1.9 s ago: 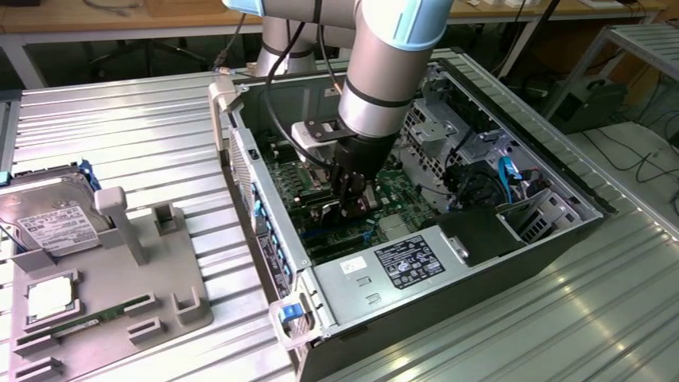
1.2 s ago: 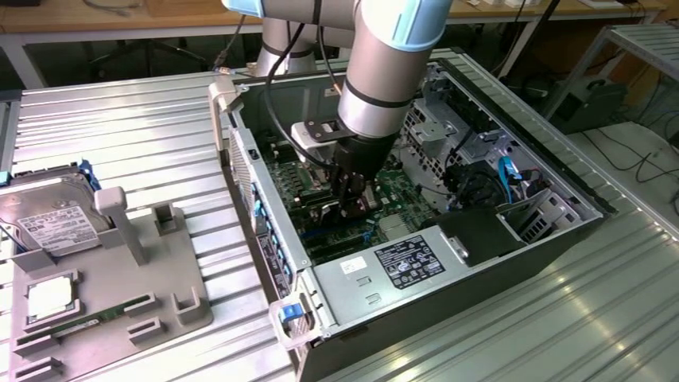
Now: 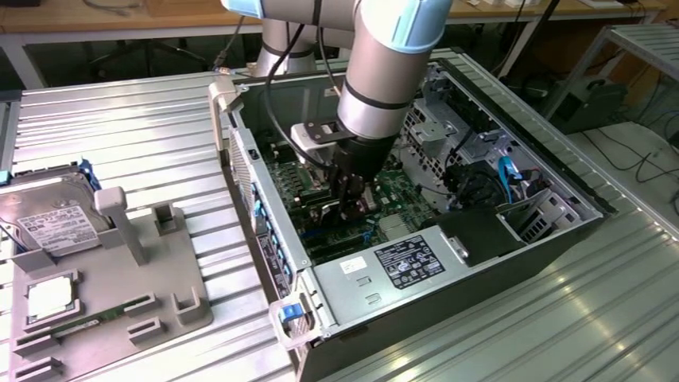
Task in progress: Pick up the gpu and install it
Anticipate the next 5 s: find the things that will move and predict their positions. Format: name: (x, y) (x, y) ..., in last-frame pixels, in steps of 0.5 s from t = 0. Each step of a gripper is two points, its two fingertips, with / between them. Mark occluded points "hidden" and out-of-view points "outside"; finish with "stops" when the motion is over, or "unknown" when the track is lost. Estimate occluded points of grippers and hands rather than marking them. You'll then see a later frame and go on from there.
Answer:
gripper: (335, 210)/(341, 222) (336, 206)/(342, 219) (338, 196)/(345, 208) (340, 196)/(344, 205) (342, 200)/(342, 200) (342, 200)/(342, 200) (342, 200)/(342, 200) (342, 198)/(342, 199) (340, 198)/(340, 198) (327, 202)/(327, 202) (320, 202)/(320, 203)

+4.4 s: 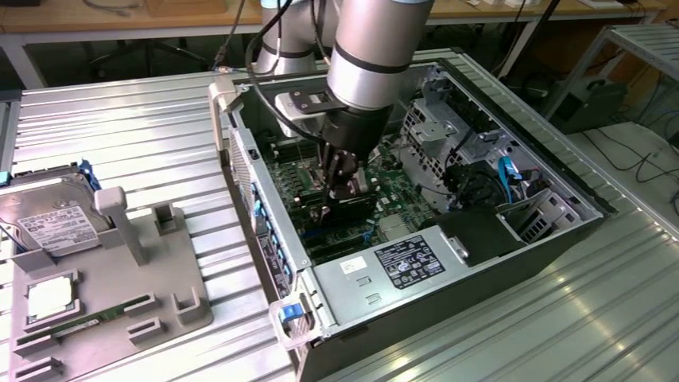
gripper: (330, 201)/(330, 201) (321, 202)/(321, 202) (314, 204)/(314, 204) (313, 203)/(313, 203) (308, 202)/(308, 203) (305, 201)/(305, 201) (305, 197)/(306, 198) (302, 197)/(302, 197) (296, 198)/(296, 198) (292, 199)/(292, 199) (287, 200)/(287, 200)

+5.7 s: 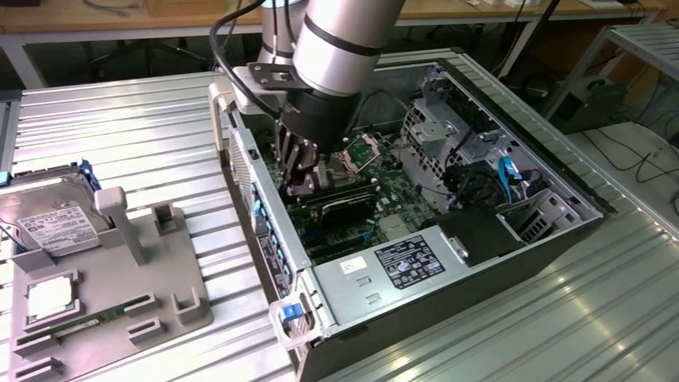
gripper: (284, 201)/(284, 201) (282, 202)/(282, 203) (285, 202)/(285, 202) (287, 199)/(287, 199) (293, 198)/(293, 199) (297, 199)/(297, 199) (297, 202)/(297, 202) (297, 204)/(297, 205) stops

